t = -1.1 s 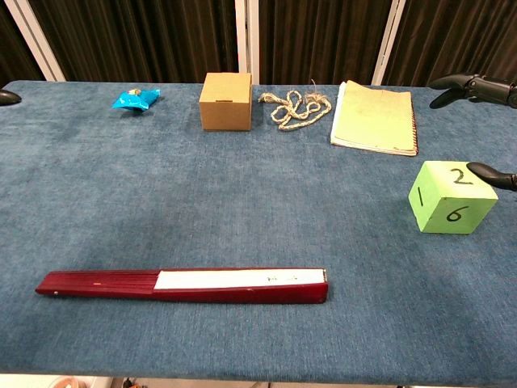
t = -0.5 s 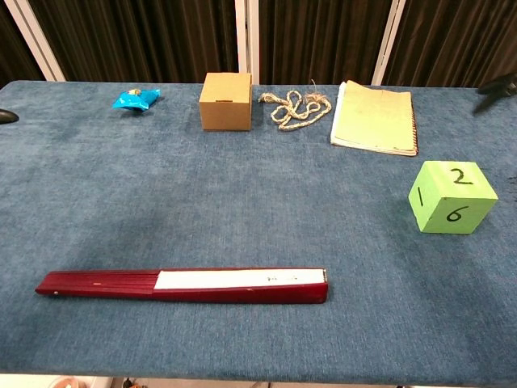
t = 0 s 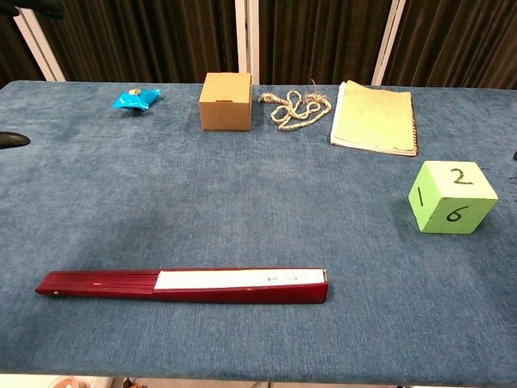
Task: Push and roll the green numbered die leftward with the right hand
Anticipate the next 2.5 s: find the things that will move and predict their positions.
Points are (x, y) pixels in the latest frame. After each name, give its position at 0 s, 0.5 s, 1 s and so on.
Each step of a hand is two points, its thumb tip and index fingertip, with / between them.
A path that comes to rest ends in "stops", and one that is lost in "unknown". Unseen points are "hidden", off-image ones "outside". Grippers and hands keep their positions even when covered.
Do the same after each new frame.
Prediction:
green numbered die: (452, 196) (438, 194) (415, 191) (393, 194) (393, 199) (390, 203)
left robot hand: (30, 141)/(62, 14) (33, 146)/(67, 20) (30, 148)/(66, 22) (26, 147)/(62, 21) (32, 146)/(68, 22) (31, 148)/(66, 25)
right robot hand: (515, 194)/(515, 158) (509, 166)/(464, 163) (458, 146)/(412, 155) (412, 149)/(369, 173) (391, 151)/(366, 189) (366, 163)/(348, 201)

